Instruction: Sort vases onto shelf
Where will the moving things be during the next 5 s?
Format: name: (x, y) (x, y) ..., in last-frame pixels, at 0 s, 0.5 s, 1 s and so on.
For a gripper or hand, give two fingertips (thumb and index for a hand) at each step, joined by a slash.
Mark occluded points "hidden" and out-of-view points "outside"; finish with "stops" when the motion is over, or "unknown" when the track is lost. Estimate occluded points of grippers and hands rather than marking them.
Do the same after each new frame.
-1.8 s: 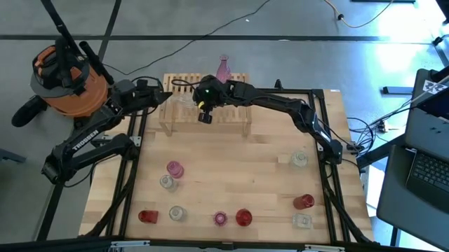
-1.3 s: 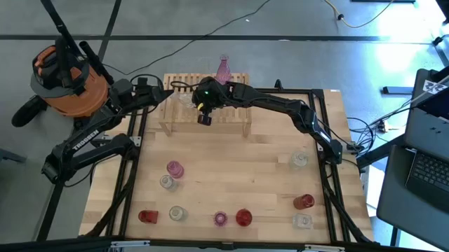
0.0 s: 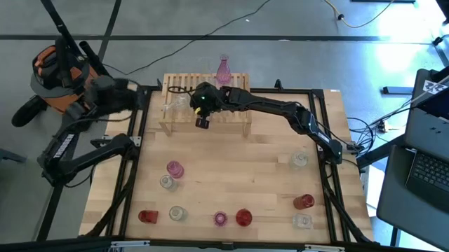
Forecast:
robot's left gripper: (151, 99)/(151, 99) (156, 108)/(159, 110) (163, 107)/(169, 108) (165, 106)/(170, 106) (164, 110)/(170, 109) (168, 109)/(173, 107) (169, 104)/(173, 102) (172, 101)/(173, 101) (165, 98)/(165, 98) (169, 94)/(169, 95) (182, 98)/(183, 99)
robot's right gripper: (194, 109)/(194, 107) (190, 101)/(191, 99) (188, 100)/(189, 98) (187, 99)/(188, 97) (189, 97)/(190, 95) (189, 97)/(190, 95) (187, 99)/(188, 97) (187, 100)/(188, 98) (182, 105)/(182, 103) (176, 110)/(177, 93) (180, 103)/(182, 90)

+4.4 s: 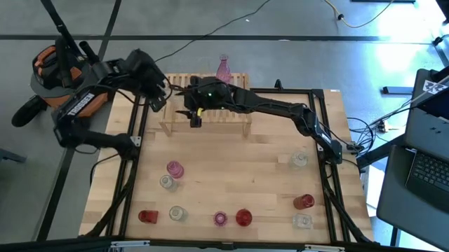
clear glass vase: (178, 102) (180, 100) (182, 102) (183, 93) (193, 89) (227, 81) (287, 72) (262, 76) (238, 81) (216, 84) (204, 86)
robot's left gripper: (166, 93)/(166, 94) (182, 98)/(182, 99) (182, 100)/(182, 101) (160, 87)/(166, 94) (147, 82)/(154, 88) (156, 79)/(162, 86) (190, 85)/(194, 93) (201, 95)/(206, 102) (201, 96)/(205, 103) (196, 90)/(201, 96) (193, 87)/(198, 93)
robot's right gripper: (176, 110)/(176, 97) (178, 104)/(181, 89) (181, 104)/(183, 91) (179, 101)/(182, 89) (192, 99)/(195, 87) (214, 87)/(221, 72) (271, 90)/(282, 73) (258, 126)/(269, 116) (227, 109)/(232, 98) (197, 92)/(198, 80) (193, 89)/(196, 78)

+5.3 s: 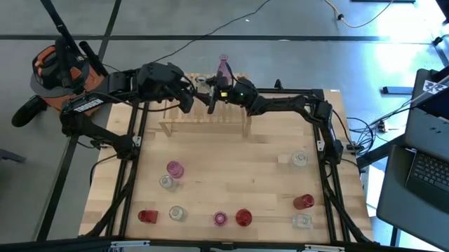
robot's left gripper: (190, 84)/(196, 89) (194, 79)/(200, 82) (195, 81)/(201, 84) (202, 91)/(204, 92) (201, 89)/(201, 89) (198, 88)/(198, 88) (193, 81)/(193, 81) (201, 81)/(201, 81) stops
robot's right gripper: (192, 91)/(195, 81) (190, 95)/(193, 85) (190, 94)/(193, 84) (190, 97)/(193, 87) (190, 93)/(191, 89) (186, 96)/(188, 85) (192, 88)/(195, 74) (207, 77)/(212, 63) (210, 78)/(214, 65) stops

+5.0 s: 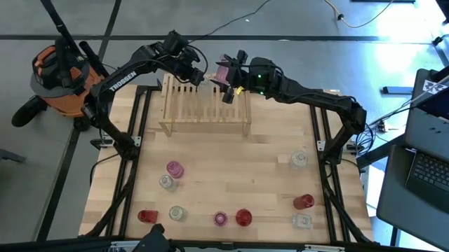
human hand: outside outside outside outside outside (261, 246)/(281, 228) (248, 231)/(263, 212) (240, 221)/(252, 202) (240, 220)/(252, 201) (240, 220)/(251, 200) (255, 224)/(274, 201)
robot's left gripper: (202, 79)/(204, 80) (202, 79)/(204, 80) (202, 79)/(204, 80) (198, 77)/(202, 79) (188, 69)/(193, 71) (173, 69)/(178, 72) (173, 70)/(178, 73) (173, 71)/(178, 73) (173, 71)/(178, 73) (173, 71)/(178, 73) (170, 68)/(176, 70)
robot's right gripper: (211, 78)/(216, 64) (214, 74)/(219, 61) (215, 73)/(221, 60) (215, 73)/(221, 60) (230, 60)/(238, 48) (244, 56)/(252, 46) (233, 54)/(238, 44) (223, 54)/(226, 43) (221, 59)/(222, 48) (221, 64)/(221, 53) (239, 34)/(244, 21)

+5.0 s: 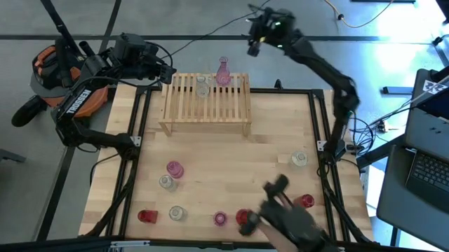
round red vase: (243, 218) (243, 218) (243, 218) (243, 218) (243, 218) (243, 218) (243, 218) (243, 218) (237, 207) (233, 175) (237, 100)
robot's right gripper: (241, 33)/(246, 20) (267, 71)/(269, 55) (261, 151)/(260, 135) (228, 175)/(221, 162) (245, 179)/(238, 168) (254, 204)/(253, 191) (251, 218)/(250, 205) (242, 224)/(239, 211) (231, 209)/(231, 204) (225, 180)/(225, 175) (230, 96)/(232, 92)

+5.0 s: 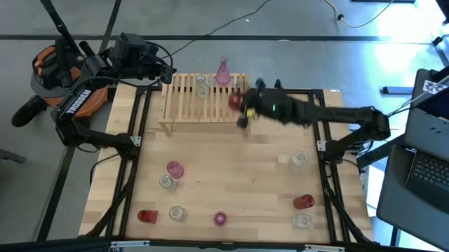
round red vase: (236, 102) (248, 74) (243, 75) (239, 76) stops
robot's right gripper: (230, 100)/(232, 96) (242, 70)/(244, 66) (236, 71)/(238, 68) (235, 72)/(238, 68) (236, 70)/(240, 65) (234, 73)/(239, 68) (237, 69)/(243, 61) (264, 76)/(269, 67) (293, 123)/(295, 115) (299, 151)/(302, 143) (297, 163)/(301, 156)

